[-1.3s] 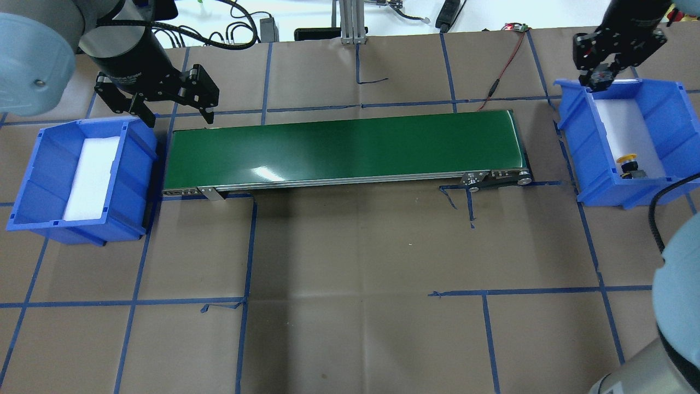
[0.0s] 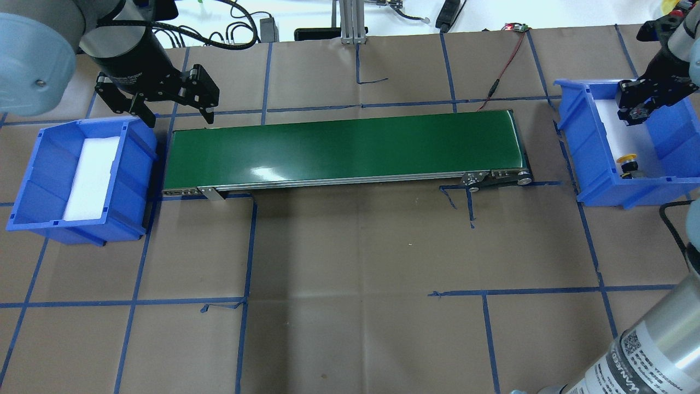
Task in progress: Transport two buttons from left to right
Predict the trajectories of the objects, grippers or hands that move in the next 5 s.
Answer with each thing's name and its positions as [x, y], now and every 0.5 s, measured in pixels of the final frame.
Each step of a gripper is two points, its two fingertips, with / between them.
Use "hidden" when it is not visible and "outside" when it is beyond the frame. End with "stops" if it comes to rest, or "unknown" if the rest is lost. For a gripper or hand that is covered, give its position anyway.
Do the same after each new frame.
red-capped push button: [633, 112] [624, 119] [616, 125] stops
robot's right gripper: [623, 115]/[642, 115] [613, 126]/[631, 126] [607, 131]/[626, 131] [600, 127]/[634, 126] [603, 112]/[642, 112] [632, 87]/[681, 84] [614, 69]/[671, 65] [512, 71]/[569, 74] [484, 105]/[542, 109] [481, 112]/[540, 116] [477, 116]/[535, 120]

